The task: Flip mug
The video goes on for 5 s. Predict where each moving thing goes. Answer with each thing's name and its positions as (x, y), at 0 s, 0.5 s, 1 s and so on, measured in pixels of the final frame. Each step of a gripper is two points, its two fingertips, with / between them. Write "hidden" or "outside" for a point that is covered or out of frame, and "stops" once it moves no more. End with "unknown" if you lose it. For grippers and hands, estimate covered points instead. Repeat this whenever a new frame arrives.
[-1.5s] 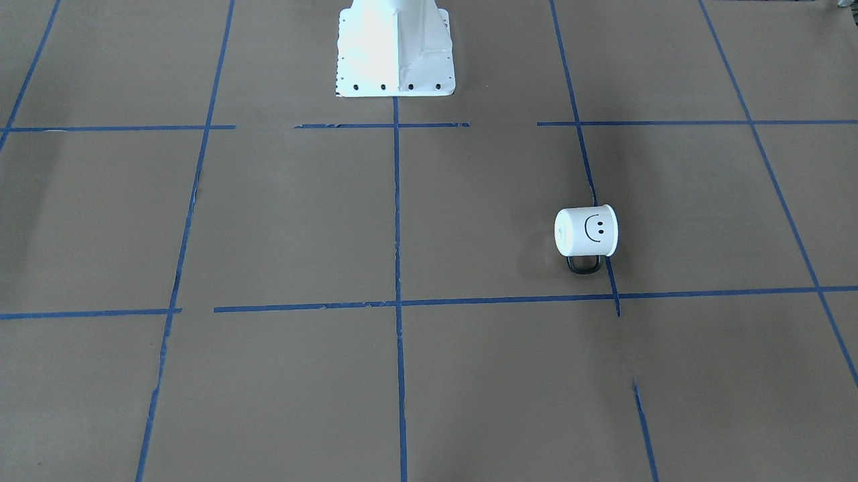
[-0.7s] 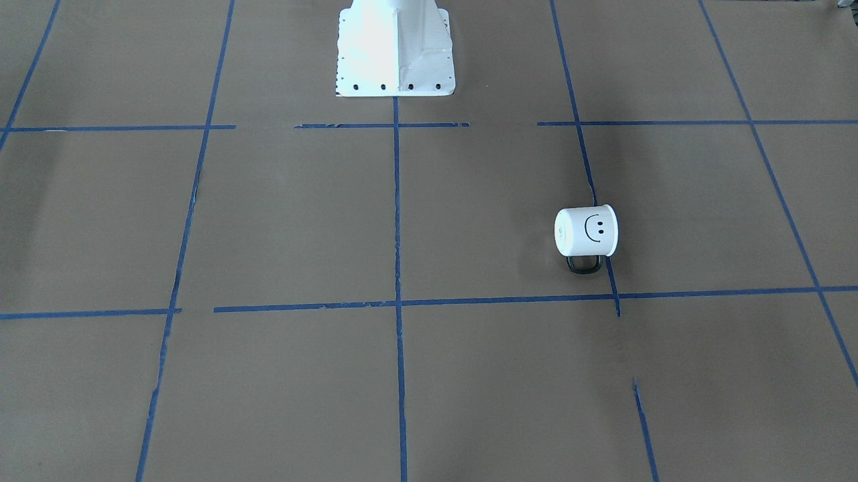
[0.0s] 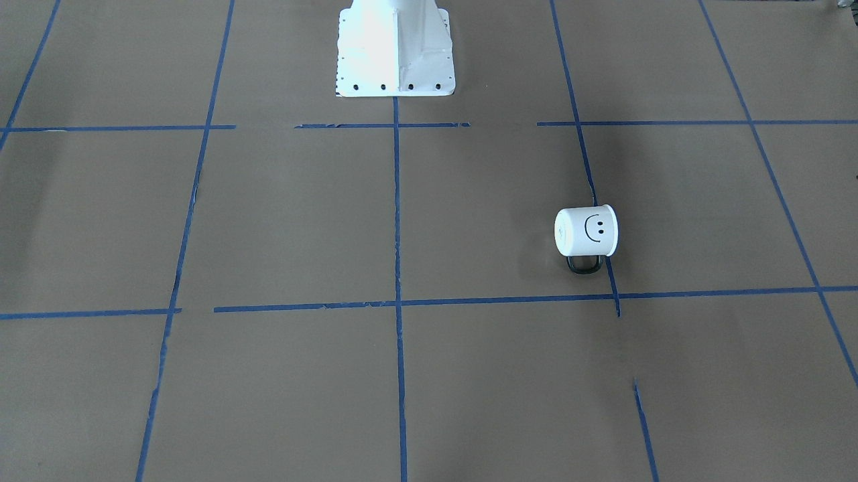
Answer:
robot's left gripper: outside (806, 221)/(777, 221) (710, 246)/(690, 245) (650, 247)/(638, 239) (639, 238)/(627, 220) (631, 229)/(619, 208) (624, 231)/(614, 208) (612, 232)/(602, 210) (601, 230)/(592, 211) (593, 230)/(584, 212) (585, 223)/(581, 217)

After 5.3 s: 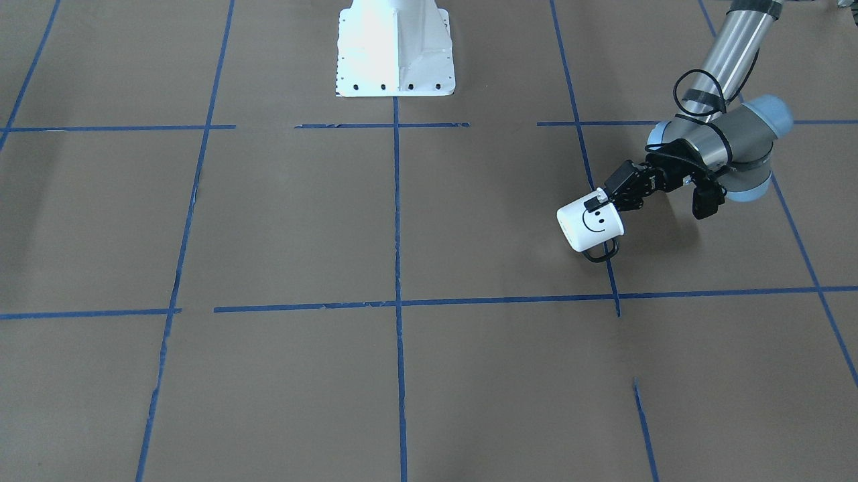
white smiley mug with black handle: (591, 224) (569, 220) (528, 235) (480, 242) (423, 239) (409, 235) (406, 230) (404, 232) stops
robot's left gripper: (584, 211)/(583, 210) (578, 199)/(577, 197) (536, 216)/(535, 215) (461, 247)/(459, 248) (396, 238)/(393, 239) (378, 232)/(375, 233) (381, 232)/(378, 232) (380, 234)/(378, 234) stops

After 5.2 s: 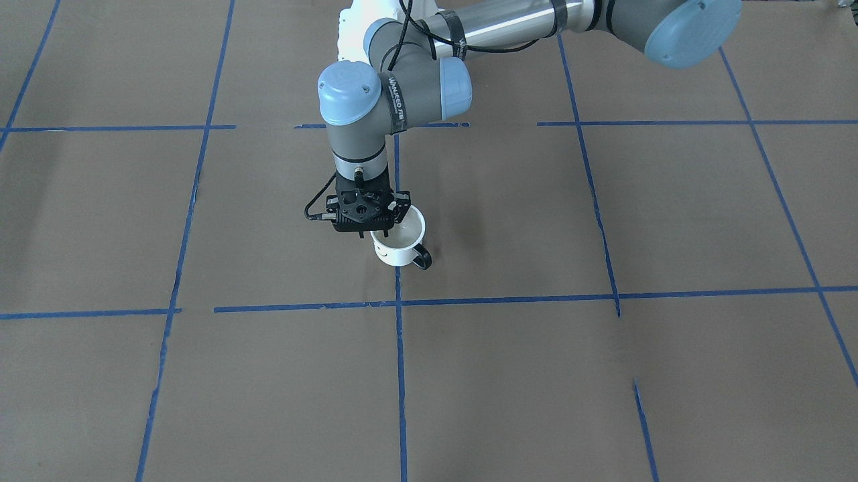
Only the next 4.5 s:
robot's left gripper: (382, 234)/(365, 235) (406, 234)/(357, 237) (501, 231)/(445, 230) (638, 227)/(578, 222) (787, 224)/(727, 214) outside/(856, 193) outside outside outside outside

